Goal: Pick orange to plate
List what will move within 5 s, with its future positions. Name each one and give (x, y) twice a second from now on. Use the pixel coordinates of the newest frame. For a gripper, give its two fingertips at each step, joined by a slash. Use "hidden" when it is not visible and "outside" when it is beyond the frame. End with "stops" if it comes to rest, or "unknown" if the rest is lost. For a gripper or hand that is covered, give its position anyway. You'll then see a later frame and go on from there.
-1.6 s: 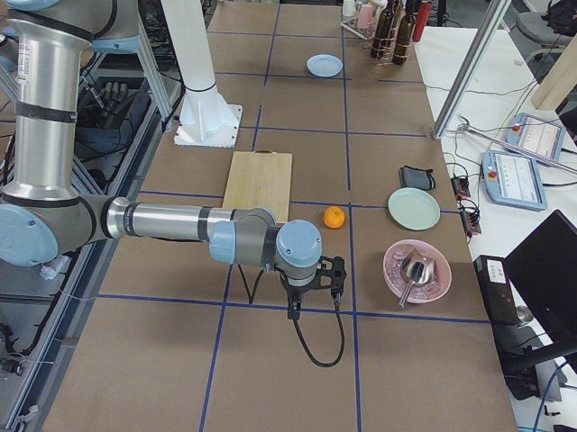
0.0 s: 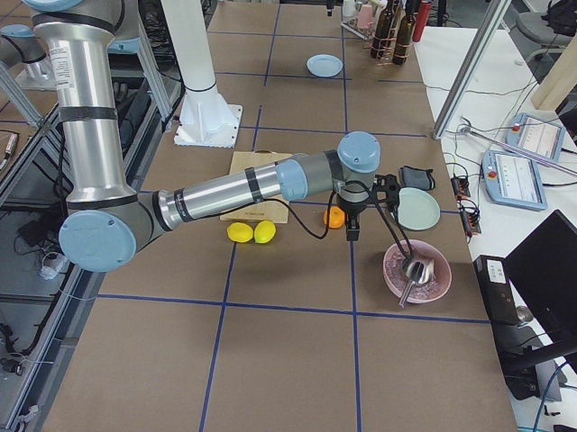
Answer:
light blue plate: (325, 66) (325, 66) (325, 66) (325, 66) (325, 67) (325, 67) (337, 65) (346, 68) (342, 91) (337, 114) (335, 128)
left gripper (near arm): (352, 241)/(352, 232) (354, 231)/(354, 222) (356, 220)/(355, 212) (358, 212)/(357, 203) (358, 212)/(357, 203) (358, 212)/(357, 203) (358, 212)/(358, 204) (359, 213)/(358, 205) (357, 212)/(357, 204) (356, 211)/(356, 203) (352, 212)/(352, 204)
right gripper (far arm): (329, 17)/(329, 13) (327, 31)/(327, 28) (326, 46)/(326, 42) (324, 58)/(324, 54) (324, 59)/(324, 55) (324, 59)/(324, 57) (334, 56)/(334, 53) (342, 56)/(342, 54) (338, 77)/(338, 74) (333, 98)/(333, 94) (335, 104)/(335, 99)

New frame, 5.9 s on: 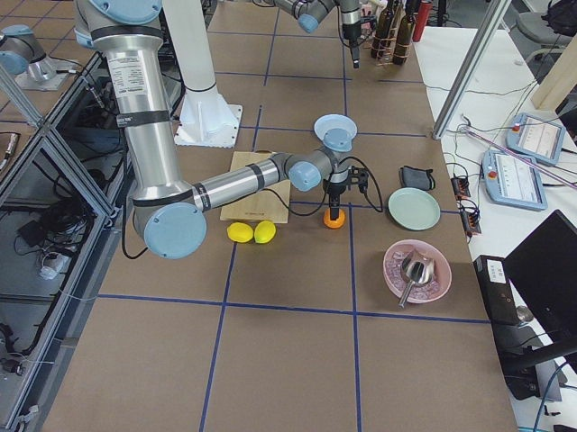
orange: (334, 217) (334, 217) (336, 209) (342, 183) (349, 157) (343, 147) (338, 137) (334, 130) stops
left gripper (near arm): (334, 220)/(334, 210) (336, 224)/(335, 213) (339, 217)/(338, 206) (345, 191)/(345, 181) (351, 166)/(351, 155) (346, 152)/(346, 142) (342, 138)/(342, 130) (342, 131)/(343, 124) (358, 150)/(362, 143) (368, 176)/(373, 169) (356, 226)/(358, 218)
right gripper (far arm): (356, 68)/(355, 64) (356, 67)/(355, 63) (357, 65)/(356, 61) (360, 57)/(359, 53) (363, 49)/(362, 45) (364, 46)/(363, 41) (365, 42)/(364, 38) (365, 40)/(364, 35) outside outside outside

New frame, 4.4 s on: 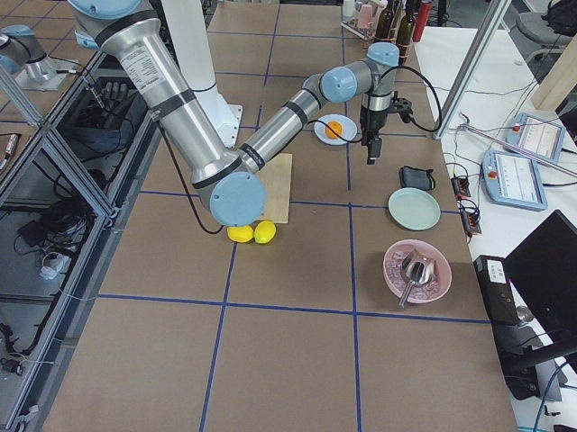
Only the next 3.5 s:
left gripper (near arm): (371, 165)/(376, 158) (359, 215)/(361, 207) (347, 265)/(347, 257) (328, 295)/(328, 287) (313, 312)/(314, 303) (312, 314)/(313, 305) stops

